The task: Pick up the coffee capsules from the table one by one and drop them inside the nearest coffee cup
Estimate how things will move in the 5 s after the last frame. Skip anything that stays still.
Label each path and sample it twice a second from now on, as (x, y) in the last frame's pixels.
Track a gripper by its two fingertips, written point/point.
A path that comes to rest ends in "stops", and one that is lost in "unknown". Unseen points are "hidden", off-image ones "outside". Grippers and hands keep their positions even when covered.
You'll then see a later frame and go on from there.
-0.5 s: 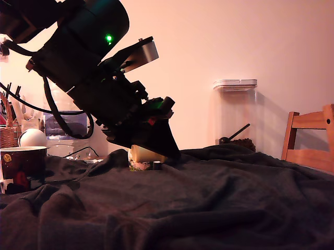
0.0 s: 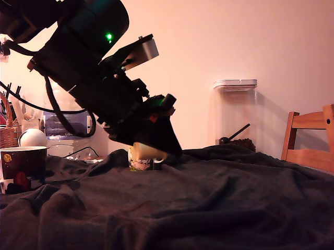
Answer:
beige cylindrical coffee capsule: (150, 151) (125, 125) (101, 99) (59, 83) (18, 73) (1, 83) (6, 111) (20, 117) (22, 131) (20, 132) hidden
gripper: (170, 149)/(183, 149) (161, 107)/(174, 105) (121, 92)/(133, 89) (81, 82)/(93, 79) (25, 71)/(38, 69) (3, 76)/(18, 75) (9, 115)/(23, 114) (33, 120)/(46, 118) (32, 137)/(45, 135) (30, 139)/(43, 137) (22, 135)/(48, 132)

